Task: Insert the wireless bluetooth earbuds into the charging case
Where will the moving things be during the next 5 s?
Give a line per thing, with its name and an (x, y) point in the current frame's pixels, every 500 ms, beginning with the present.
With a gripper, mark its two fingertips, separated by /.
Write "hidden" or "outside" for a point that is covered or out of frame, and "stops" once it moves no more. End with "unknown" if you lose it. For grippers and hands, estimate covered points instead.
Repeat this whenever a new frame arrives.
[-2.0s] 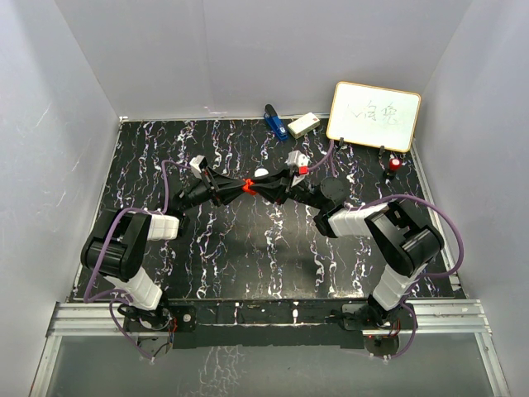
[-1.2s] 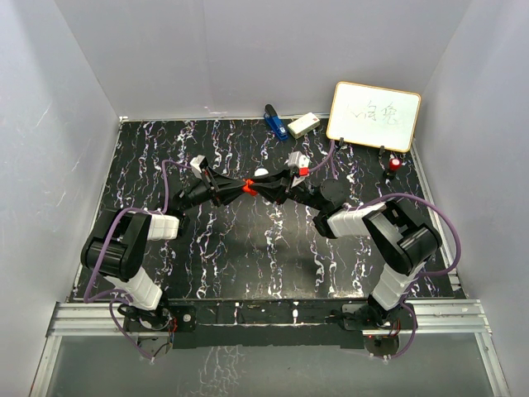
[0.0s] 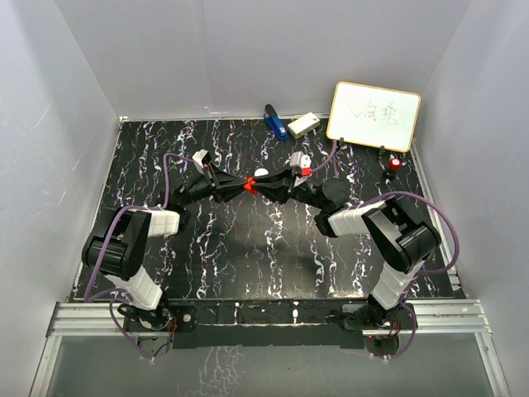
red charging case: (250, 185) (251, 185) (251, 185) (251, 185) (251, 184) (253, 179) (254, 174) stops
red earbud: (252, 184) (253, 184) (253, 183) (253, 183) (254, 181) (255, 177) (256, 172) stops
robot's left gripper: (249, 185)/(248, 182) (249, 185)/(249, 182) (249, 185)/(249, 183) (249, 185)/(249, 182) (249, 185)/(249, 182) (250, 187)/(250, 184) (250, 174)/(250, 172) stops
robot's right gripper: (251, 184)/(252, 181) (251, 185)/(252, 182) (251, 185)/(253, 181) (251, 186)/(253, 179) (254, 185)/(257, 176) (262, 176)/(266, 167) (268, 187)/(278, 177) (264, 195)/(275, 186) (256, 186)/(267, 177) (256, 181)/(268, 173) (264, 174)/(277, 167)

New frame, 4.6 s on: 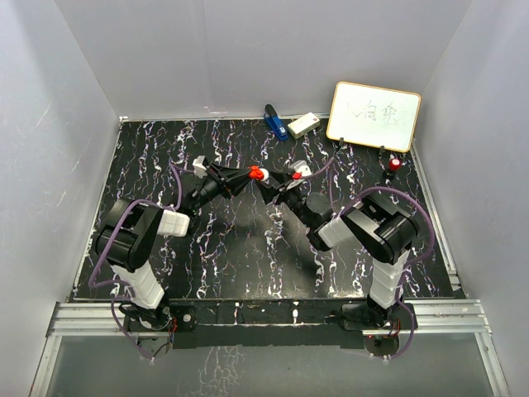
red charging case: (256, 173) (258, 173) (261, 173) (262, 173) (264, 175) (262, 177) (259, 185) (256, 196) (250, 200) (246, 203) (246, 203)
robot's left gripper: (253, 174)/(252, 171) (253, 176)/(252, 173) (254, 170)/(253, 167) (261, 175)/(260, 172) (261, 175)/(261, 172) (260, 179)/(260, 176) (257, 189)/(257, 186) (253, 200)/(254, 197) (248, 202)/(249, 199) (235, 207)/(245, 190) (188, 217)/(206, 199)
robot's right gripper: (258, 179)/(270, 171) (263, 174)/(275, 168) (263, 180)/(274, 172) (261, 180)/(273, 172) (263, 178)/(275, 170) (267, 177)/(282, 170) (285, 179)/(311, 174) (290, 181)/(317, 175) stops

